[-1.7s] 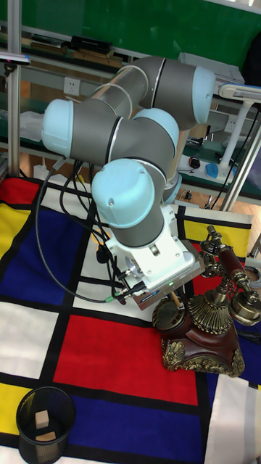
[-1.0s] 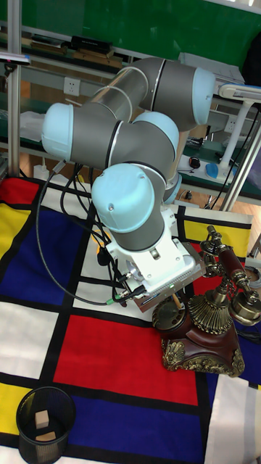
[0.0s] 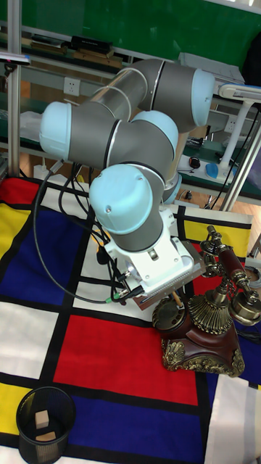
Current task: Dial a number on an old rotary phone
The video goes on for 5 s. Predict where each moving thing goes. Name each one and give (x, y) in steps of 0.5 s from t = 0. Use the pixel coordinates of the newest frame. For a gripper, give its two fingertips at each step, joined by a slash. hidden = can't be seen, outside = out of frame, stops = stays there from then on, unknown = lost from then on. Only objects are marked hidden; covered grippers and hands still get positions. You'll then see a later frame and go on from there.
wooden stick: (174, 292) (174, 293) (175, 294) (175, 296) (174, 298) (172, 301) (171, 303) (171, 305) (169, 307) (168, 309) (167, 310)
robot gripper: (169, 290)/(175, 287) (170, 291)/(175, 288) (170, 292)/(176, 289) (170, 294)/(175, 291) (169, 296)/(174, 293) (167, 299)/(173, 296) (167, 302)/(172, 298) (166, 303)/(171, 300) (165, 305)/(170, 302) (163, 307)/(169, 303) (162, 308)/(167, 305)

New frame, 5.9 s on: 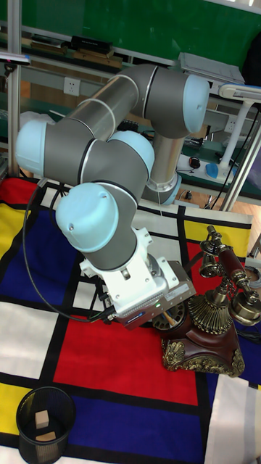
wooden stick: (164, 312) (162, 313) (161, 315) (159, 315) (157, 315) (158, 310) (160, 304) (166, 299) (172, 294) (172, 295) (171, 297)
robot gripper: (159, 310)/(164, 307) (157, 311)/(162, 308) (155, 312)/(161, 309) (153, 312)/(159, 310) (152, 313)/(157, 310) (153, 308)/(158, 305) (155, 302)/(161, 299) (161, 297)/(166, 294) (167, 292)/(172, 290) (167, 294)/(172, 291) (166, 296)/(171, 293)

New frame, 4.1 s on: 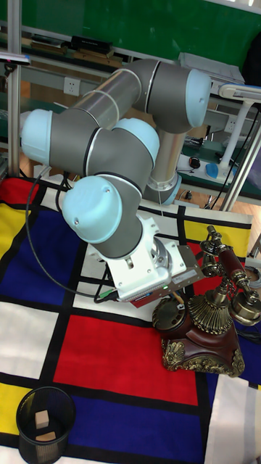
wooden stick: (173, 293) (171, 295) (171, 297) (170, 299) (168, 304) (167, 309) (165, 311) (163, 313) (163, 313) (161, 314) (160, 315)
robot gripper: (168, 292)/(173, 289) (166, 294)/(172, 291) (166, 296)/(171, 293) (165, 298)/(171, 295) (164, 303)/(169, 300) (162, 307)/(167, 304) (160, 310)/(165, 307) (159, 311)/(164, 308) (158, 311)/(163, 308) (156, 312)/(161, 309) (154, 313)/(160, 310)

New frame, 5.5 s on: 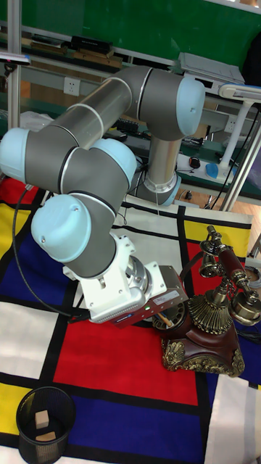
wooden stick: (159, 315) (158, 315) (157, 315) (156, 315) (154, 315) (151, 315) (158, 307) (166, 300) (170, 295) stops
robot gripper: (153, 313)/(159, 310) (153, 313)/(158, 310) (152, 313)/(157, 310) (151, 313)/(156, 310) (149, 313)/(154, 310) (146, 313)/(151, 310) (153, 306)/(158, 303) (160, 299)/(166, 296) (165, 294)/(170, 291) stops

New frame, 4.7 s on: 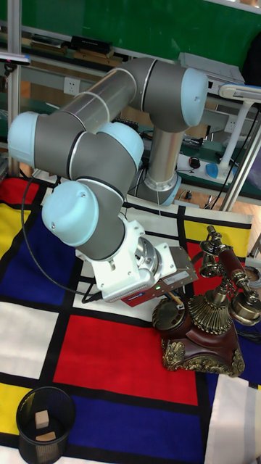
wooden stick: (170, 294) (169, 296) (167, 297) (167, 298) (168, 297) (169, 296) (169, 296) (170, 296) (170, 297) (170, 300) (167, 303)
robot gripper: (165, 293)/(170, 290) (164, 294)/(169, 292) (162, 296)/(168, 293) (162, 296)/(167, 293) (163, 296)/(168, 293) (164, 295)/(169, 292) (165, 295)/(170, 292) (165, 295)/(170, 292) (165, 296)/(171, 293) (166, 299)/(171, 296) (162, 302)/(168, 299)

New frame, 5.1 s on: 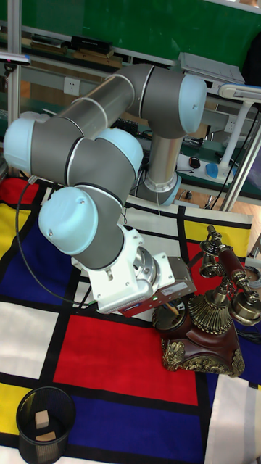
wooden stick: (166, 303) (169, 301) (171, 298) (174, 295) (171, 295) (168, 294) (167, 292) (170, 291) (175, 290) (175, 293) (174, 296)
robot gripper: (162, 302)/(167, 299) (164, 299)/(169, 297) (166, 297)/(172, 294) (169, 294)/(174, 291) (166, 293)/(171, 290) (163, 292)/(168, 289) (162, 290)/(167, 287) (165, 289)/(171, 285) (171, 288)/(176, 285) (171, 291)/(176, 287) (170, 294)/(175, 290)

